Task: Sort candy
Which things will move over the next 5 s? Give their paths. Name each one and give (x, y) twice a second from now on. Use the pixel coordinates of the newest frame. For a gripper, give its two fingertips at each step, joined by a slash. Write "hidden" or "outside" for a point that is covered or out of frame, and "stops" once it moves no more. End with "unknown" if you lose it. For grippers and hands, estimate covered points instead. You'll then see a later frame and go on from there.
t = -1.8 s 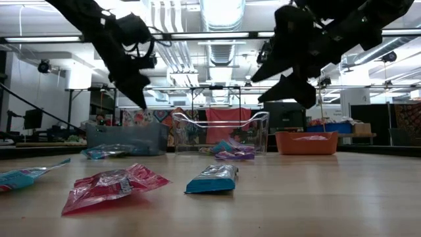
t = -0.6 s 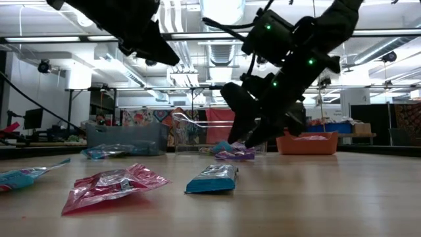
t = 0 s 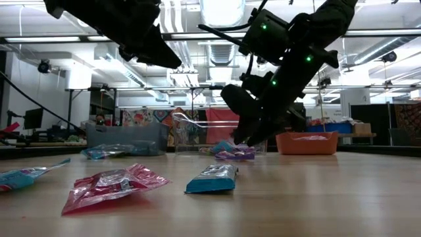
purple candy packet: (235, 155) (234, 156) (232, 126) (230, 95) (237, 94) (243, 105) (244, 140) (245, 149) stops
robot's left gripper: (176, 66)/(180, 64) (177, 66)/(181, 64) (177, 66)/(180, 65) (163, 81)/(165, 80) (150, 94)/(149, 92) (129, 108)/(126, 104) (127, 108)/(124, 104) (76, 105)/(66, 95) outside outside outside
robot's right gripper: (237, 143)/(248, 145) (235, 161)/(245, 162) (238, 158)/(238, 158) (228, 101)/(228, 101) (240, 87)/(240, 87) (244, 102)/(244, 102) (243, 103)/(247, 103) (239, 96)/(242, 96) (234, 80)/(238, 81) stops

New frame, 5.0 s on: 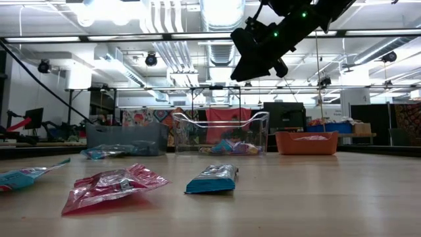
red candy packet: hidden hidden (3, 80) (58, 32) (63, 132) (59, 163) (60, 164) (75, 166) (86, 167) (118, 145) (167, 108)
blue Haribo bag: (20, 176) (26, 176) (32, 176) stops
robot's left gripper: outside outside outside (41, 14)/(41, 14) (92, 60)/(92, 60) (52, 126)/(52, 126) (40, 160)/(40, 160) (49, 167)/(49, 167) (73, 168)/(73, 168) (73, 149)/(73, 149) (82, 86)/(82, 86)
robot's right gripper: (233, 78)/(237, 80) (232, 78)/(236, 79) (224, 75)/(227, 77) (184, 64)/(184, 66) (145, 81)/(149, 71) (130, 83)/(138, 86) (87, 128)/(106, 132) (84, 144)/(103, 147) (87, 173)/(107, 171) (97, 166)/(98, 166) (165, 121)/(165, 121)

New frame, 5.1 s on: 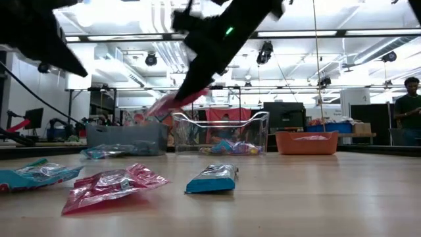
red candy packet: (176, 101) (257, 98) (302, 119) (308, 127) (309, 131) (310, 135) stops
robot's left gripper: (85, 76)/(85, 76) (95, 65)/(95, 65) (98, 62)/(98, 62) (98, 62)/(98, 62) (98, 62)/(98, 62) (100, 60)/(100, 60) (100, 60)/(100, 60) (101, 58)/(101, 58) (83, 74)/(83, 74) (58, 108)/(35, 105) (68, 145)/(31, 149)
robot's right gripper: (177, 104)/(177, 104) (264, 92)/(264, 92) (303, 119)/(303, 119) (307, 126)/(307, 126) (305, 124)/(312, 123) (303, 126)/(303, 126) (305, 139)/(305, 139) (294, 110)/(295, 110) (282, 83)/(282, 83) stops

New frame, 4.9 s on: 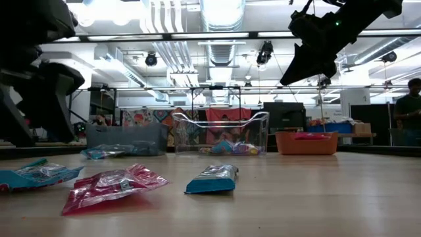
blue Haribo bag: (34, 176) (33, 165) (34, 153) (40, 144) (54, 145) (70, 146) (72, 146) (86, 131) (134, 130) (182, 129) (220, 130)
robot's left gripper: (69, 140)/(32, 144) (59, 171)/(25, 175) (37, 185)/(33, 185) (39, 171)/(39, 171) (59, 171)/(59, 171) (72, 169)/(72, 169) (74, 168)/(74, 168) (76, 150)/(76, 150) (86, 89)/(86, 89) (101, 58)/(101, 58) (102, 64)/(102, 64)
robot's right gripper: (282, 83)/(282, 83) (282, 83)/(282, 83) (278, 90)/(278, 90) (254, 83)/(254, 83) (194, 87)/(196, 89) (112, 121)/(120, 120) (88, 143)/(92, 142) (102, 127)/(102, 127) (159, 70)/(160, 70) (216, 96)/(216, 96) (220, 107)/(224, 109)

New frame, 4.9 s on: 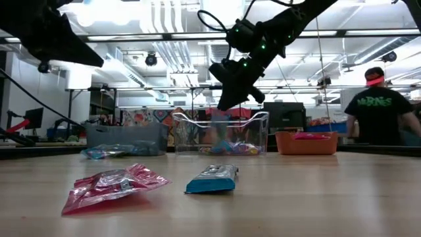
blue Haribo bag: (221, 128) (217, 135) (212, 142) (210, 145) (210, 145) (210, 145) (210, 145) (210, 145) hidden hidden hidden
red Twizzlers packet: (113, 187) (113, 187) (113, 187) (113, 187) (113, 187) (113, 187) (124, 183) (121, 174) (136, 169) (151, 164) (153, 164)
robot's left gripper: (102, 63)/(102, 63) (103, 64)/(103, 64) (107, 54)/(107, 54) (115, 50)/(111, 45) (125, 97)/(111, 90) (137, 149)/(122, 151) (131, 177)/(116, 183) (123, 189)/(122, 189) (141, 164)/(141, 164) (141, 164)/(141, 164) (140, 160)/(140, 160)
robot's right gripper: (220, 107)/(222, 108) (216, 95)/(224, 100) (221, 63)/(223, 71) (267, 54)/(262, 67) (300, 43)/(286, 66) (326, 36)/(303, 71) (331, 75)/(309, 101) (280, 77)/(266, 97) (183, 98)/(194, 109) (145, 160)/(165, 160) (154, 179)/(166, 175)

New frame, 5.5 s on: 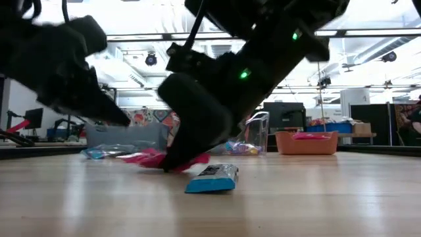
red Twizzlers packet: (164, 159) (229, 110) (281, 93) (307, 121) (305, 130) (309, 135) stops
robot's left gripper: (127, 125)/(127, 125) (129, 39)/(129, 39) (127, 15)/(127, 15) (129, 17)/(129, 17) (130, 18)/(130, 18) (131, 20)/(131, 20) (131, 28)/(131, 28) (132, 31)/(132, 31) (132, 30)/(132, 30) (134, 30)/(134, 30) (141, 19)/(141, 19)
robot's right gripper: (166, 164)/(169, 163) (233, 94)/(234, 94) (287, 88)/(287, 87) (310, 119)/(310, 118) (303, 130)/(303, 128) (299, 116)/(303, 111) (296, 87)/(303, 95) (349, 87)/(355, 99) outside outside outside

